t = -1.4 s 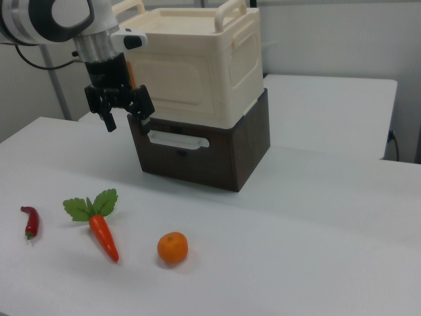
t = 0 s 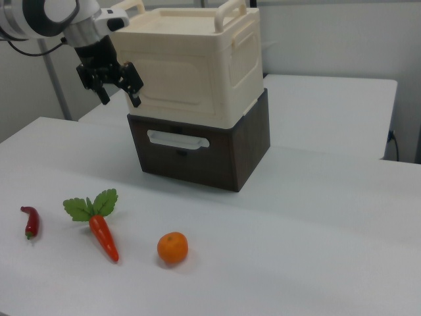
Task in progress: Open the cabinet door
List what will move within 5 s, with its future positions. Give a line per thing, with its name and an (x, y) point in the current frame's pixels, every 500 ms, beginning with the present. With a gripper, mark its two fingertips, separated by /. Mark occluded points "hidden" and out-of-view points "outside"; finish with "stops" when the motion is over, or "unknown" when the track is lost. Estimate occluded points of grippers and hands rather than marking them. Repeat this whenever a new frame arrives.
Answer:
cream cabinet door with orange handle: (168, 83) (168, 83) (168, 83) (167, 83) (166, 85) (165, 86) (163, 88) (161, 90) (159, 92) (160, 98) (175, 109)
gripper: (138, 105)/(109, 103) (138, 82)/(113, 78) (143, 81)/(120, 78) (140, 81)/(127, 80) (133, 81)/(130, 81) (127, 86)/(124, 85) (129, 92)/(112, 90) (121, 64)/(96, 61) (119, 51)/(94, 48) (124, 78)/(100, 76) (124, 91)/(99, 90)

